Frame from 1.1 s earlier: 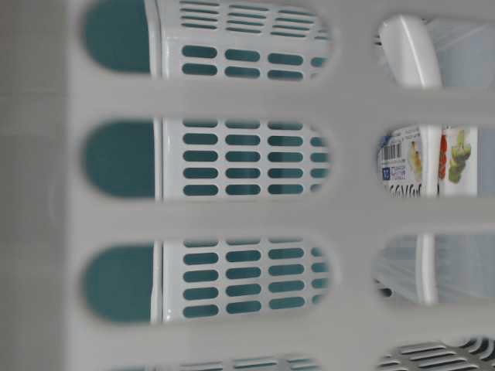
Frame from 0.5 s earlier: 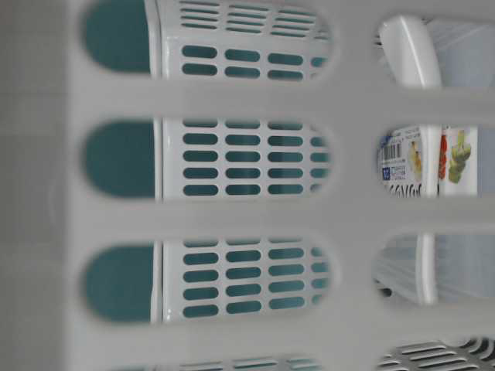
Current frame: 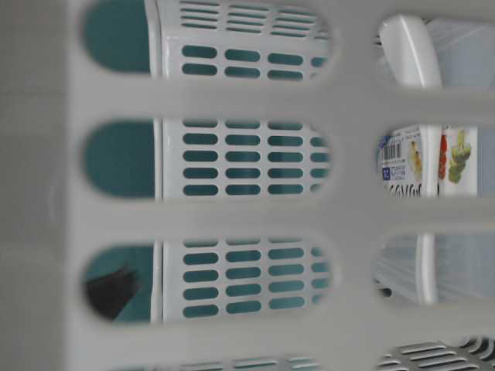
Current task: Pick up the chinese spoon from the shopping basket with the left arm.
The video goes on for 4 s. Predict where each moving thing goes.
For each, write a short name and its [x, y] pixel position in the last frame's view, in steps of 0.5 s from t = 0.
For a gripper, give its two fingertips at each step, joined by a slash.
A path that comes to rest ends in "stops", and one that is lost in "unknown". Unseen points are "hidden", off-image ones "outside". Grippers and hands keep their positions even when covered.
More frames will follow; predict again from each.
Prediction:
white chinese spoon: [419, 133] [419, 133] [419, 133] [411, 132] [401, 131] hidden hidden hidden hidden
black and white gripper: [138, 280]/[104, 359] [270, 177]/[256, 228] [440, 162]/[438, 216] [456, 159]/[456, 207] [425, 155]/[429, 207] outside outside outside outside

